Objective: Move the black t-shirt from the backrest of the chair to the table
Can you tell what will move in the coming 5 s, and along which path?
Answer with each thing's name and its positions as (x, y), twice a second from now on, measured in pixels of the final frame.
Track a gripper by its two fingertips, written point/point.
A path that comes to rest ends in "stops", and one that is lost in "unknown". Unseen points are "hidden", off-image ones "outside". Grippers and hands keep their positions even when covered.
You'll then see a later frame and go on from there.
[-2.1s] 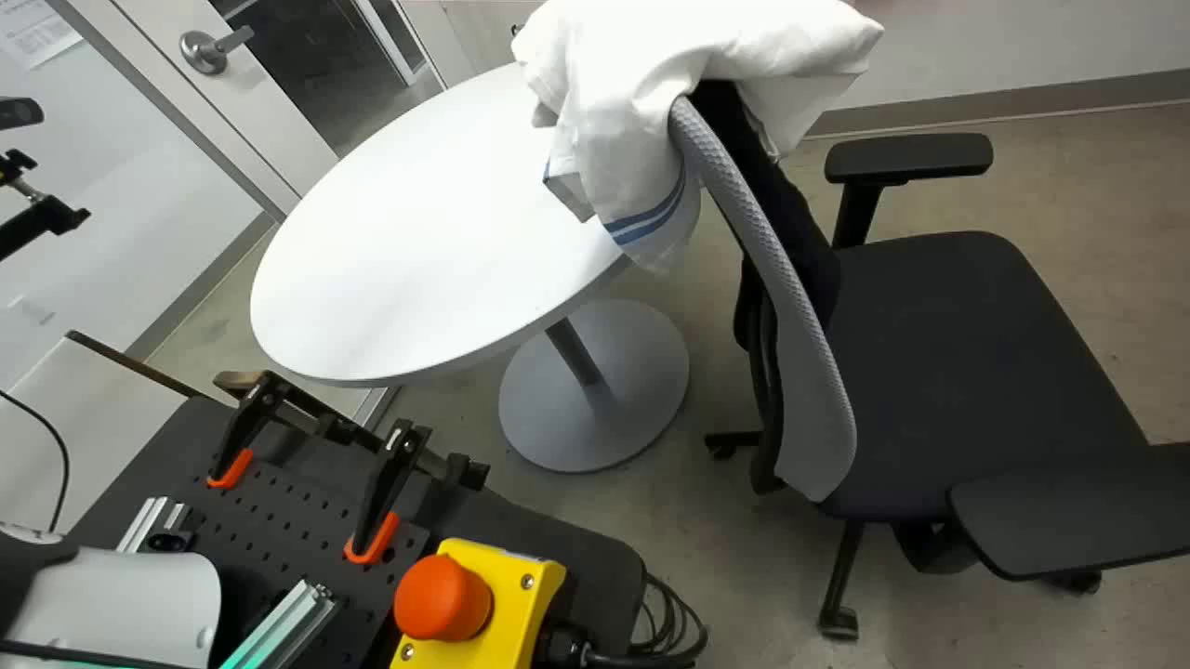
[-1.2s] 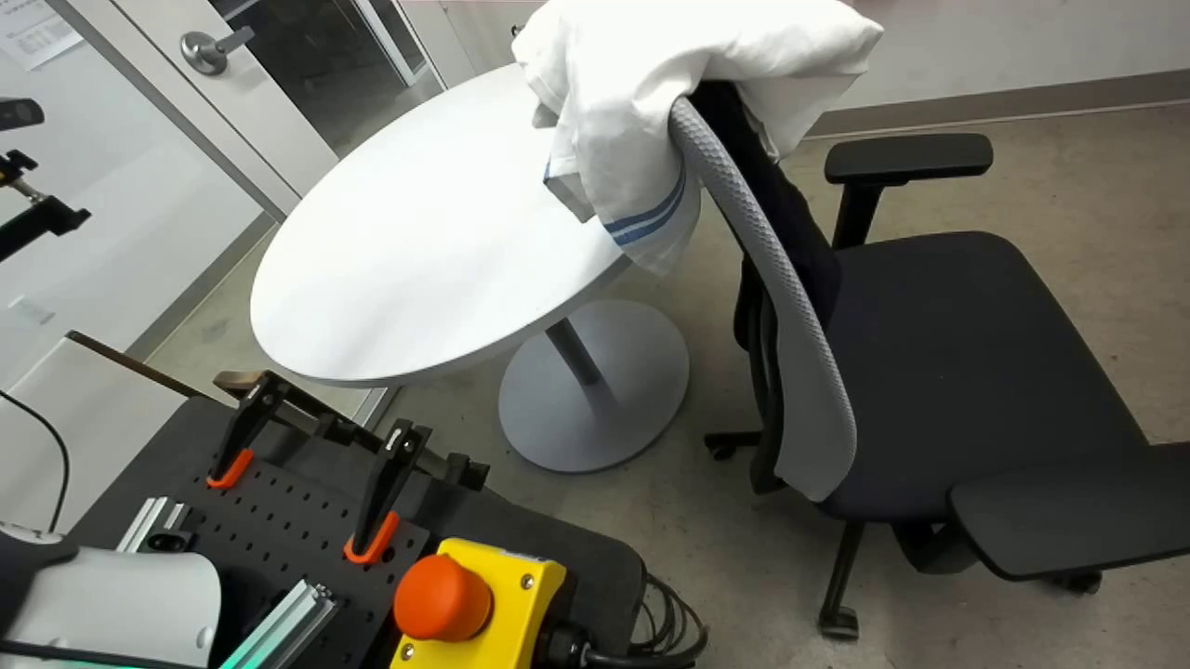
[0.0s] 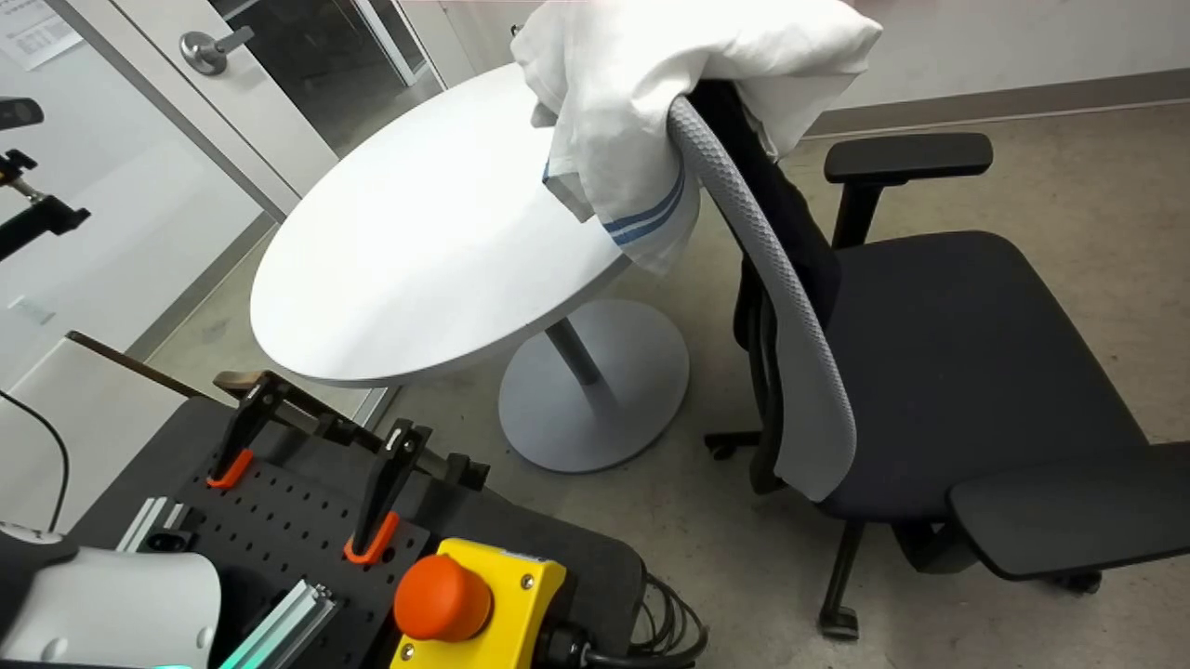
white towel with blue stripes: (669, 97) (669, 97) (669, 97) (668, 98) (665, 101) (654, 99) (607, 73) (533, 29) (382, 42) (377, 119) (396, 205)
black t-shirt: (723, 149) (723, 149) (723, 149) (723, 149) (723, 149) (722, 147) (718, 139) (711, 127) stops
gripper: outside outside outside outside outside outside outside outside outside outside (216, 16)/(201, 10)

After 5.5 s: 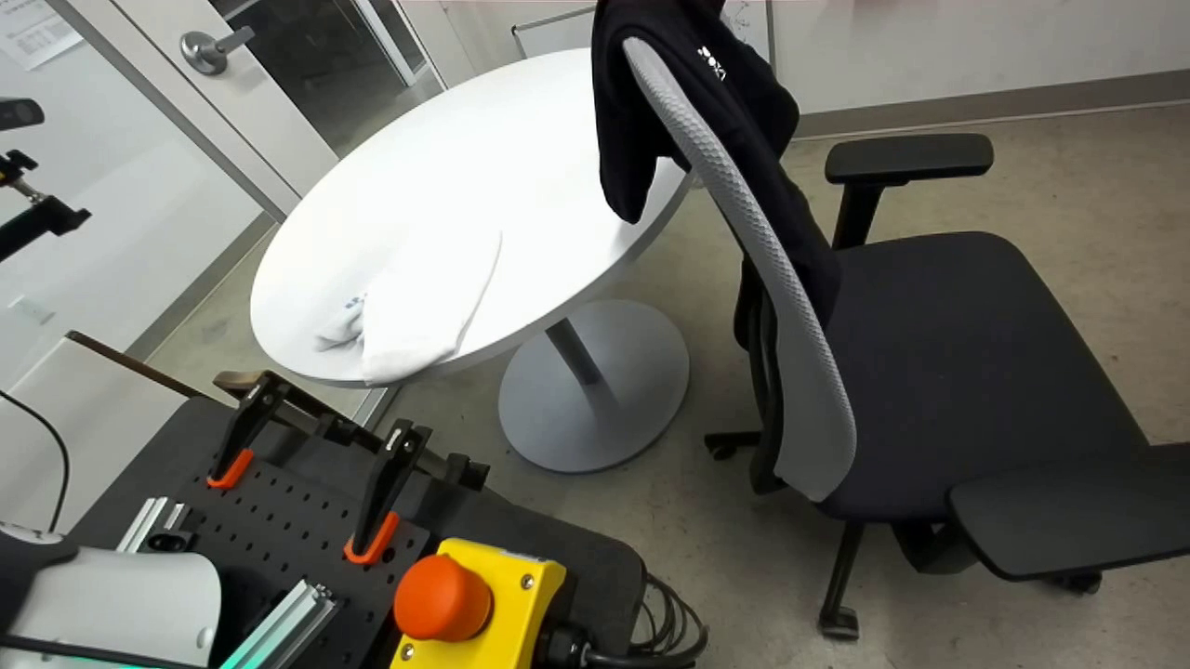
black t-shirt: (710, 126) (710, 126) (710, 126) (710, 126) (710, 126) (710, 126) (708, 124) (702, 119) (695, 107) (685, 75) (676, 33)

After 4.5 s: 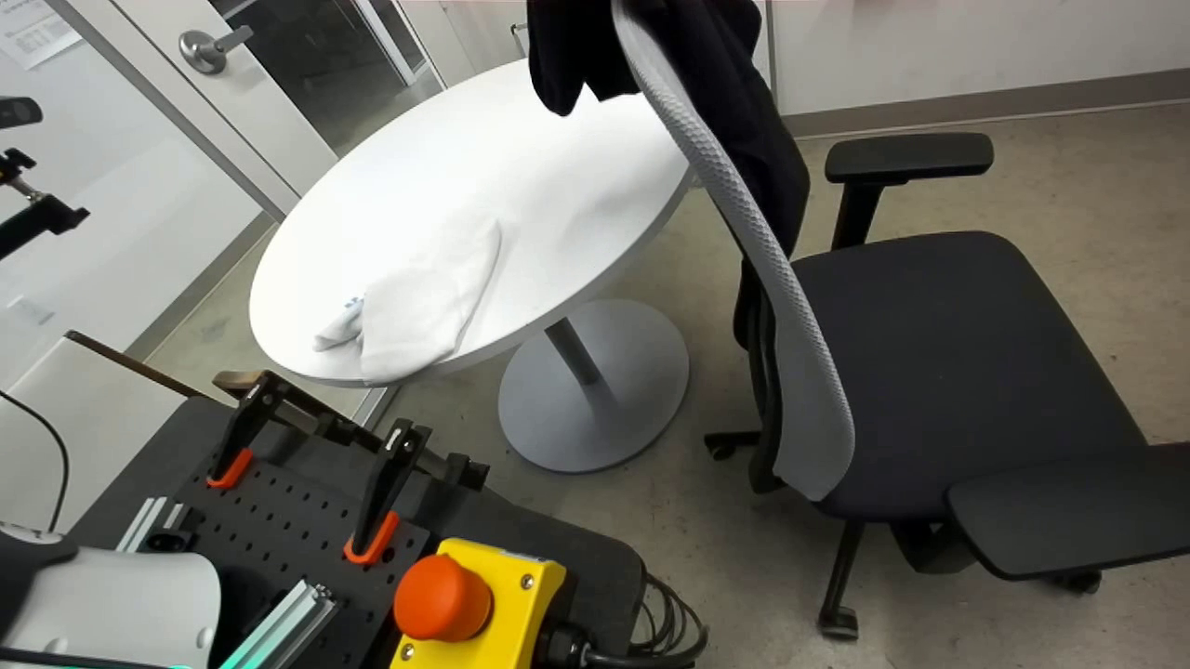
black t-shirt: (684, 72) (676, 32) (580, 19) (471, 22) (453, 35) (465, 66) (503, 112) (540, 158) (552, 173) stops
gripper: outside outside outside outside outside outside outside outside outside outside (398, 40)/(364, 16)

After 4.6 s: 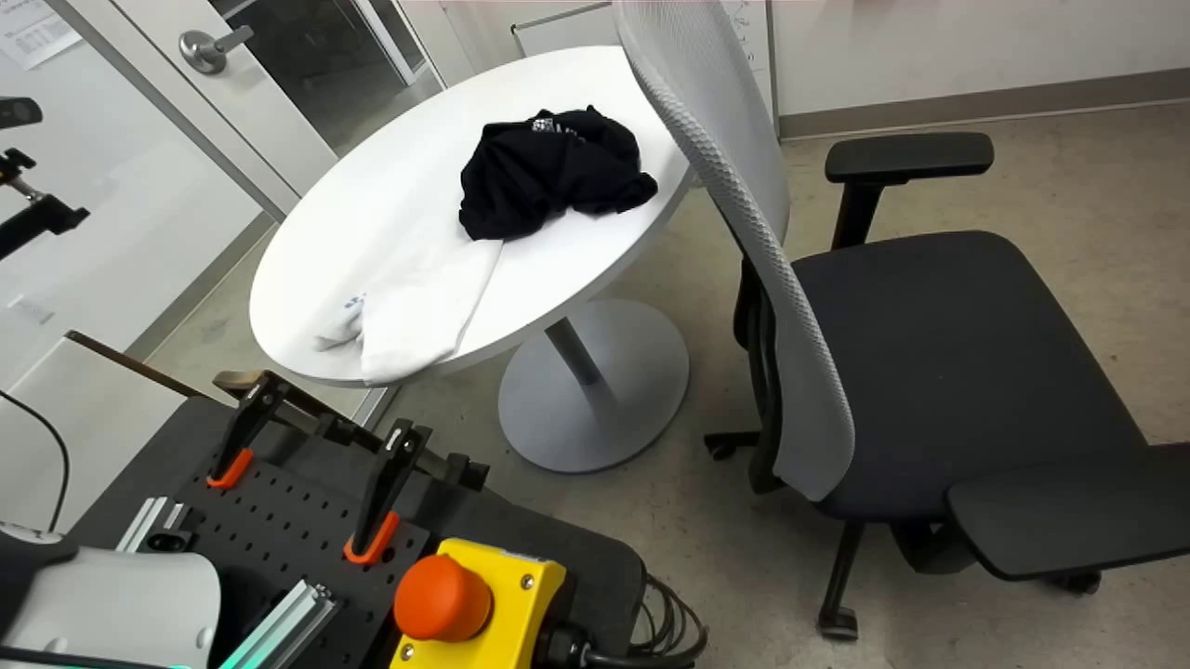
white towel with blue stripes: (416, 297) (416, 297) (416, 297) (416, 297) (416, 297) (416, 297) (416, 297) (416, 297) (416, 297) (409, 293) (375, 258)
gripper: outside (387, 69)/(352, 48) (366, 155)/(321, 148) (369, 198)/(315, 209) (380, 227)/(319, 249) (387, 264)/(327, 291) (395, 284)/(338, 313) (390, 299)/(355, 317) (376, 306)/(374, 307) (370, 295)/(369, 295) (322, 179)/(320, 180)

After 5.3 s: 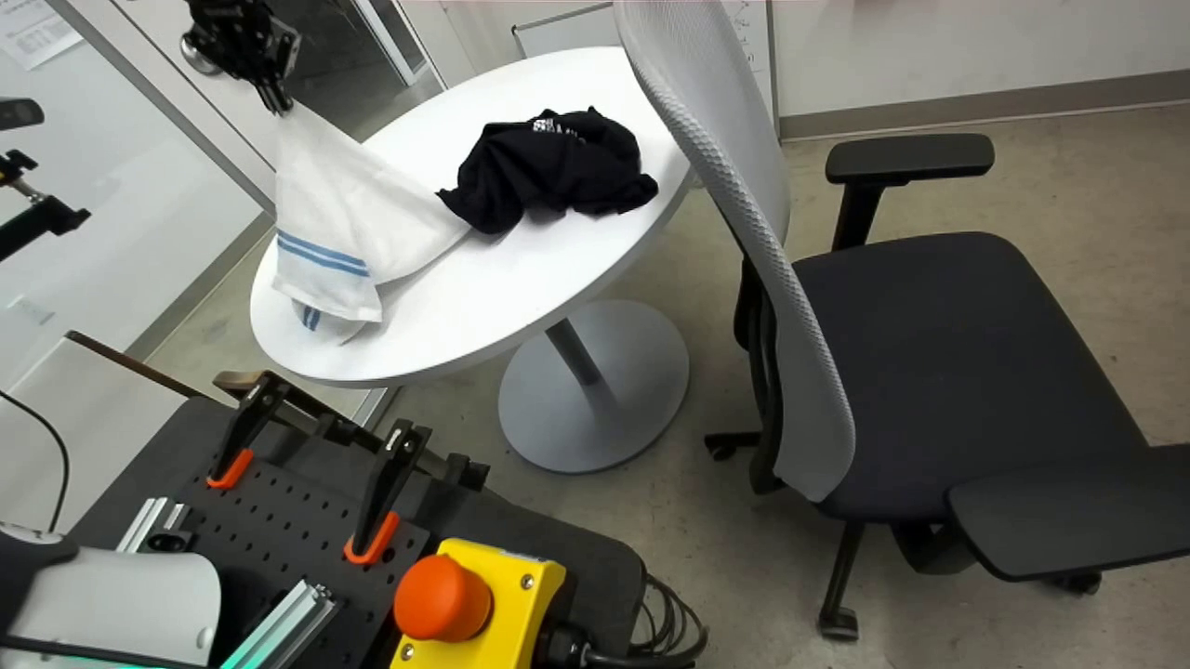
white towel with blue stripes: (351, 230) (327, 149) (402, 59) (401, 59) (532, 45) (550, 79) (584, 79) (596, 71) (614, 82) (646, 90) (663, 89)
gripper: (288, 114)/(286, 114) outside outside outside outside outside outside outside outside outside outside

